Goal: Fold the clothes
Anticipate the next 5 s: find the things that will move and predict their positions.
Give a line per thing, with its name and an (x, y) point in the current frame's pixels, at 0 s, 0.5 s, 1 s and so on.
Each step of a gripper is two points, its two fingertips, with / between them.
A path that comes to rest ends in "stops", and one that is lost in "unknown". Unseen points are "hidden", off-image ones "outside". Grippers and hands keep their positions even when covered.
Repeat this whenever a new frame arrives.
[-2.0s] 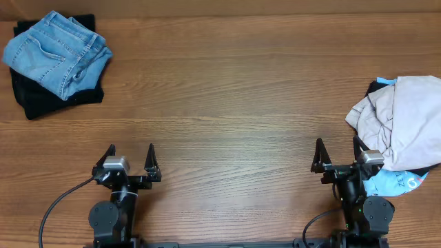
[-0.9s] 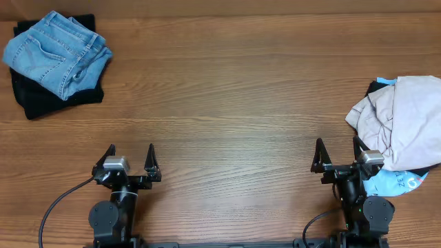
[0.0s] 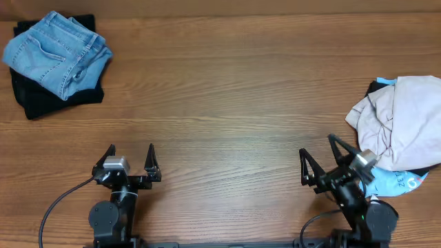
beige shorts: (404, 122) (404, 122) (404, 122) (403, 122) (371, 106) (293, 76) (213, 82) (158, 108) (163, 112) stops
black garment: (408, 125) hidden hidden hidden hidden (382, 116) stops
light blue printed shirt: (404, 140) (404, 140) (404, 140) (404, 140) (392, 135) (374, 128) stops
robot's left gripper: (114, 146)/(151, 145) (114, 146)/(151, 145) (114, 146)/(151, 145) (114, 146)/(151, 145) (114, 146)/(151, 145) (114, 146)/(151, 145) (114, 146)/(151, 145) (114, 146)/(151, 145) (114, 146)/(151, 145) (127, 143)/(161, 147) (128, 139)/(164, 148)
robot's right gripper: (303, 147)/(330, 135) (343, 88)/(381, 97) (366, 90)/(399, 100) (374, 110)/(403, 114) (383, 99)/(384, 99) (316, 53)/(316, 53) (200, 50)/(200, 50) (227, 68)/(248, 75) (245, 84)/(279, 89) (240, 102)/(273, 107) (240, 106)/(272, 110)

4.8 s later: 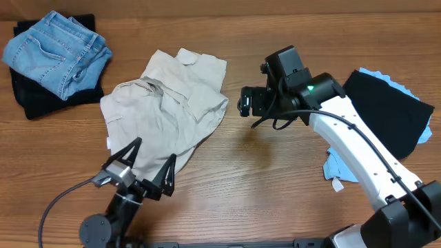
beige shorts: (164, 112) (164, 112) (164, 112) (164, 112) (165, 112) (166, 113) (165, 116) (164, 118) (172, 116) (187, 112) (202, 108)
robot's left gripper: (140, 139)/(173, 154) (126, 122)/(160, 121) (85, 110)/(113, 92) (101, 119)/(122, 105) (121, 108)/(122, 107) (117, 101)/(118, 100) (112, 128)/(114, 127) (111, 133)/(113, 132) (111, 134)/(113, 133) (112, 132)/(113, 132) (129, 118)/(129, 117)
robot's right gripper: (239, 105)/(272, 109) (240, 108)/(273, 112) (241, 110)/(273, 114) (241, 110)/(273, 114) (241, 108)/(273, 113) (234, 90)/(264, 103) (210, 97)/(238, 108) (198, 101)/(219, 113) (196, 108)/(206, 114) (231, 93)/(231, 93) (274, 78)/(274, 78)

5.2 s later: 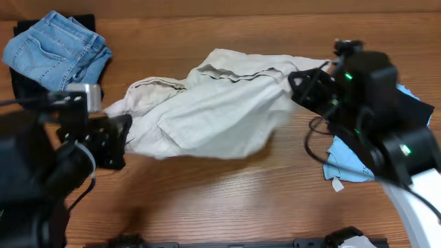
beige shorts: (208, 107) (189, 139) (176, 133) (176, 133) (176, 133) (176, 133) (176, 133) (176, 133) (176, 133) (176, 133) (184, 121)
robot's left gripper: (128, 118)/(129, 118) (99, 121)/(100, 120) (103, 82)/(116, 77) (81, 120)/(122, 105) (94, 169)/(133, 150) (99, 182)/(124, 157) (107, 185)/(129, 163) (120, 173)/(120, 173) (120, 173)/(120, 173) (120, 173)/(120, 173) (105, 137)/(106, 137)
robot's right gripper: (293, 75)/(294, 75) (306, 76)/(308, 77) (249, 59)/(277, 73) (287, 89)/(318, 107) (295, 114)/(328, 132) (293, 117)/(326, 134) (290, 126)/(323, 143) (269, 146)/(292, 161) (263, 138)/(286, 151) (267, 144)/(268, 145) (296, 114)/(298, 116)

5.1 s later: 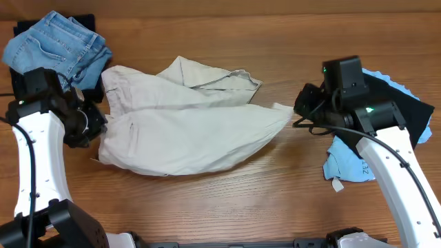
beige shorts: (185, 120) (184, 127) (184, 132) (184, 132) (184, 132) (184, 131) (180, 115) (180, 115) (180, 115) (181, 113) (183, 110)
robot's left gripper: (105, 131)/(105, 131) (97, 159)/(127, 138) (114, 179)/(140, 160) (95, 176)/(122, 155) (105, 192)/(129, 171) (125, 175)/(126, 174) (105, 129)/(105, 128) (104, 132)/(105, 131) (108, 133)/(109, 132) (112, 135)/(112, 134) (108, 131)/(109, 130)
robot's right gripper: (298, 102)/(302, 105) (291, 119)/(315, 132) (290, 137)/(316, 148) (285, 138)/(311, 149) (285, 137)/(311, 148) (282, 136)/(308, 147) (274, 150)/(297, 163) (256, 157)/(275, 170) (251, 150)/(269, 163) (263, 150)/(263, 150) (282, 93)/(289, 98)

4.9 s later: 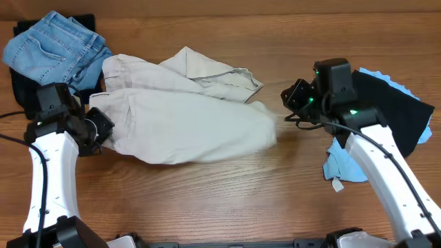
beige shorts: (183, 110) (182, 111) (182, 112) (182, 112) (181, 112) (181, 112) (172, 101) (172, 100) (172, 100) (175, 101) (181, 104)
robot's left gripper: (108, 131)/(109, 130) (108, 131)/(112, 127) (109, 133)/(112, 131) (109, 134)/(112, 132) (110, 135)/(113, 133) (111, 136)/(113, 134) (109, 127)/(111, 125) (108, 127)/(119, 119) (108, 126)/(120, 117) (116, 131)/(117, 131) (113, 124)/(114, 123)
robot's right gripper: (283, 94)/(287, 97) (277, 124)/(293, 134) (258, 157)/(272, 168) (243, 151)/(257, 164) (240, 147)/(254, 161) (248, 151)/(248, 151) (245, 87)/(246, 88) (241, 99)/(266, 111) (240, 98)/(264, 107) (253, 98)/(253, 98) (268, 68)/(268, 68)

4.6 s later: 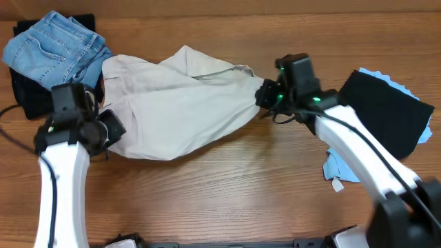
beige shorts: (176, 101) (183, 105) (189, 108) (190, 108) (190, 108) (190, 108) (191, 107) (194, 102) (195, 99) stops
robot's left gripper: (115, 133)/(116, 132) (109, 115)/(117, 108) (118, 143)/(135, 128) (134, 168)/(152, 154) (118, 171)/(138, 154) (126, 173)/(144, 155) (139, 158)/(139, 158) (144, 157)/(145, 156) (148, 148)/(149, 147) stops
robot's right gripper: (259, 93)/(259, 93) (258, 59)/(266, 64) (267, 74)/(293, 90) (288, 85)/(314, 104) (291, 94)/(319, 109) (291, 96)/(320, 112) (294, 102)/(314, 113) (278, 111)/(291, 122) (260, 93)/(270, 101) (251, 94)/(262, 101) (295, 78)/(308, 88)

